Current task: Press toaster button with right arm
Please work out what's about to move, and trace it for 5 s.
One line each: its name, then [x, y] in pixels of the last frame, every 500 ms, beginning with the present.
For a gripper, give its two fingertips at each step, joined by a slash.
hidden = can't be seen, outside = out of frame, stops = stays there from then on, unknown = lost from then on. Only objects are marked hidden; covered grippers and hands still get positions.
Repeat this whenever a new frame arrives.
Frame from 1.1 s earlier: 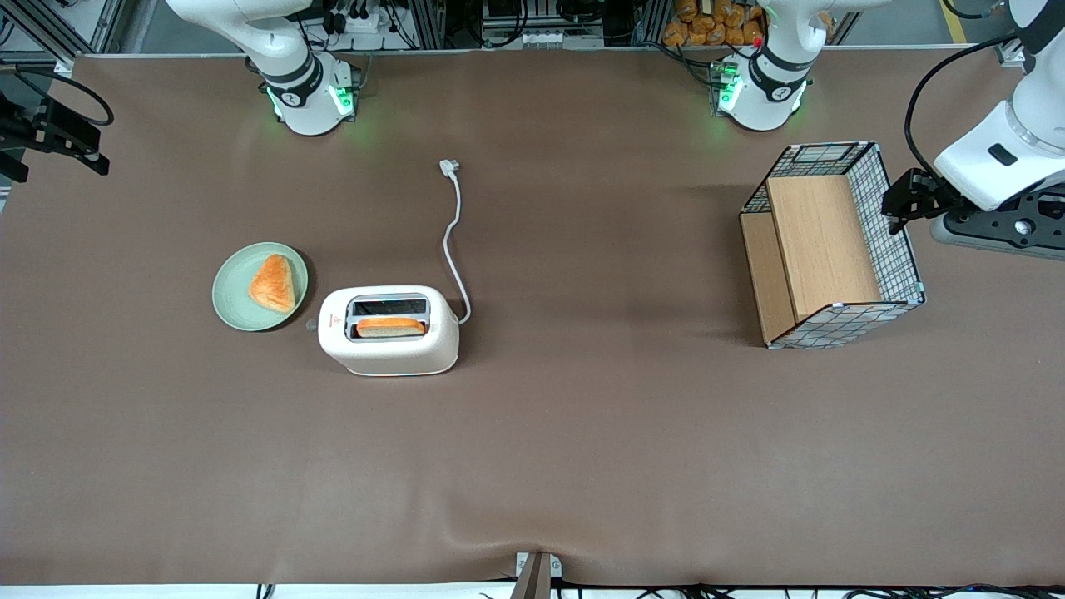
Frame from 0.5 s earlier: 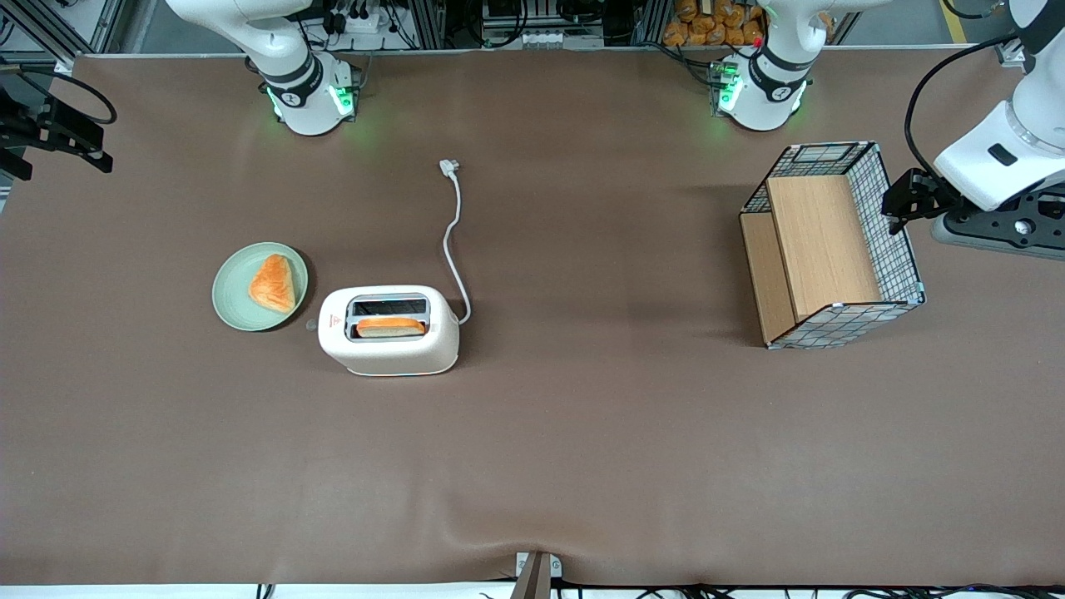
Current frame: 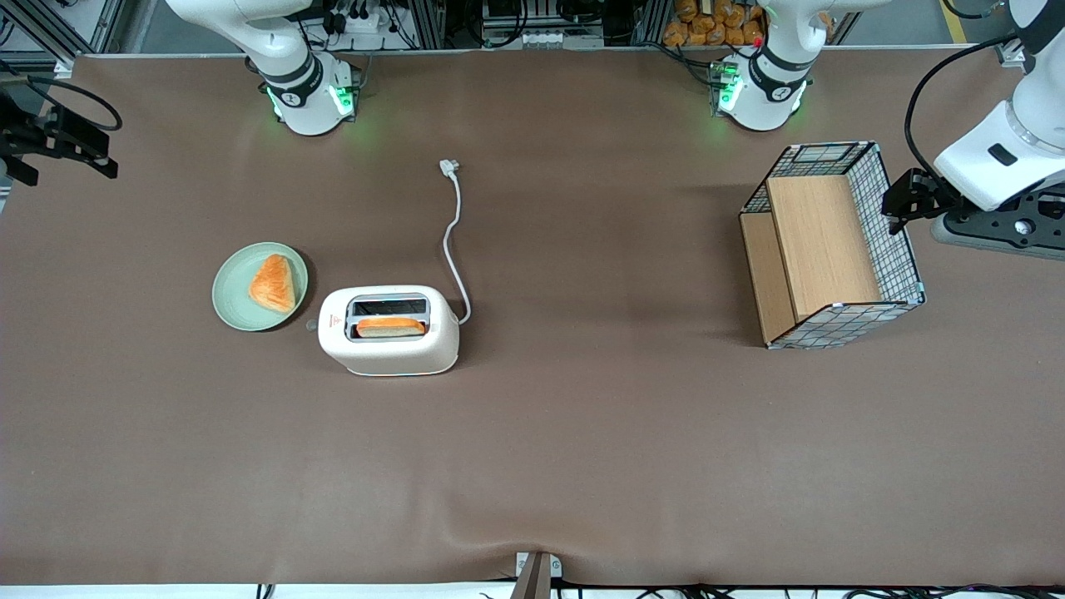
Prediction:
left gripper: [115, 176]/[117, 166] [141, 207]/[143, 197] [169, 241]/[170, 231] [213, 279]/[213, 269] [263, 314]/[263, 306] [277, 324]/[277, 317] [288, 331]/[288, 325] [297, 335]/[297, 330] [305, 332]/[305, 327] [312, 328]/[312, 323] [316, 331]/[316, 326]

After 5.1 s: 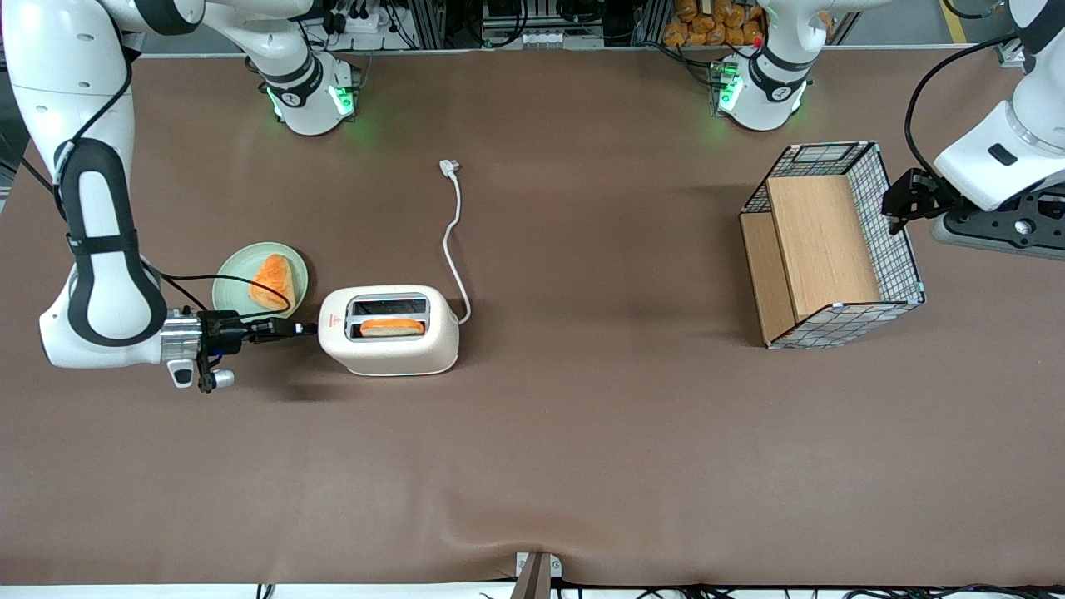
left gripper: [316, 331]/[316, 326] [318, 334]/[318, 329] [319, 338]/[319, 333] [319, 341]/[319, 336] [292, 348]/[292, 341] [238, 348]/[238, 340] [188, 319]/[188, 310] [159, 281]/[159, 271] [141, 254]/[141, 243] [124, 227]/[124, 216] [105, 203]/[106, 191]

